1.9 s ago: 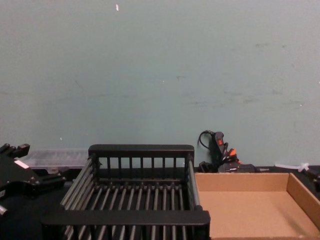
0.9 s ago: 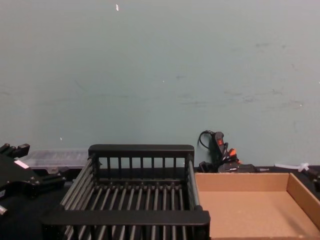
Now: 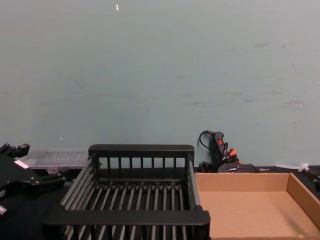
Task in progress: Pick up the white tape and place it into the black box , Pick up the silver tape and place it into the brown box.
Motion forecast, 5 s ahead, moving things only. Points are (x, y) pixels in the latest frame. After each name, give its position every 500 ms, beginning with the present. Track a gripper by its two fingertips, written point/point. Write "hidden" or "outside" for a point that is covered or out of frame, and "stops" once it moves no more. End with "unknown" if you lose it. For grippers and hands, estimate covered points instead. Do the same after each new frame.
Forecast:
robot's right gripper: (311, 168)/outside (312, 174)/outside (313, 192)/outside (313, 228)/outside outside outside outside outside outside outside outside

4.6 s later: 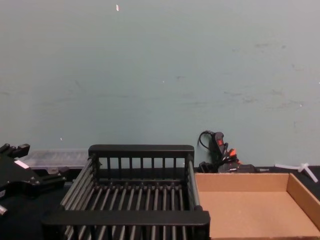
silver tape roll: hidden hidden (294, 233) (284, 205) (269, 170) (261, 179) (258, 189) (262, 202) stops
robot's right gripper: outside outside (307, 239)/(313, 236) (293, 181)/(299, 178) (274, 144)/(280, 141) (263, 158)/(268, 156) (263, 166)/(269, 164) (255, 168)/(273, 160) (248, 172)/(281, 156) (247, 172)/(282, 156) (257, 176)/(292, 160)

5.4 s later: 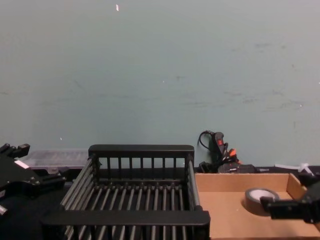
robot's right gripper: (263, 196)/(299, 176) (254, 236)/(292, 212) outside outside outside outside outside outside outside outside outside

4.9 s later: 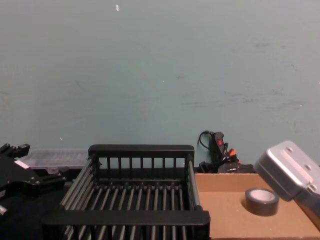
white tape roll: hidden hidden (196, 237) (197, 208) (185, 171) (164, 149) (146, 159) (140, 177) (140, 199) (140, 203) (140, 203)
robot's right gripper: outside outside (217, 235)/(222, 232) (215, 175)/(220, 172) (205, 146)/(209, 144) (180, 127)/(184, 126) (160, 139)/(164, 137) (155, 155)/(159, 153) (152, 155)/(161, 150) (143, 159)/(168, 147) (140, 160)/(171, 145)

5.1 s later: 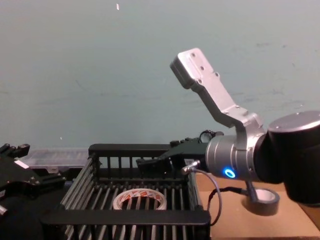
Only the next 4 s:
robot's right gripper: (140, 159)/(172, 143) (165, 129)/(198, 116) (224, 115)/(259, 104) (263, 144)/(299, 133) (266, 160)/(303, 150) stops

